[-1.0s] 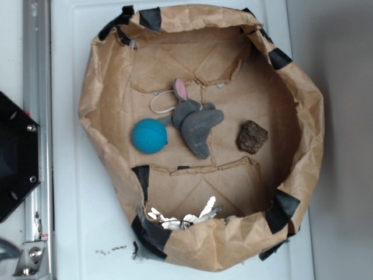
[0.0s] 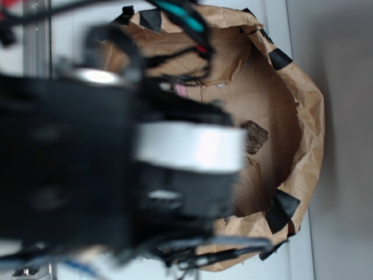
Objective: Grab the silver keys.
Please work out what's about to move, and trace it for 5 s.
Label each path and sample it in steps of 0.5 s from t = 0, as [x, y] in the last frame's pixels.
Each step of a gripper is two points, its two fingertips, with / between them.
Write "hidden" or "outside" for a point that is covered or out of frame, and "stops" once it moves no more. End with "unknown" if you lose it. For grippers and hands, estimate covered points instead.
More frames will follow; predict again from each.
silver keys: hidden [185, 218] [185, 218] [189, 220] [192, 222] [192, 222] [191, 222] [196, 226] [199, 228] [199, 213] [198, 199]
black robot gripper: [160, 216]/[204, 216] [173, 144]/[213, 143] [160, 170]/[195, 171] [168, 192]/[203, 192] [175, 213]/[211, 213] [177, 213]/[210, 215] [180, 213]/[209, 216] [182, 217]/[200, 220] [183, 219]/[194, 222] [187, 203]/[197, 205] [191, 186]/[200, 188]

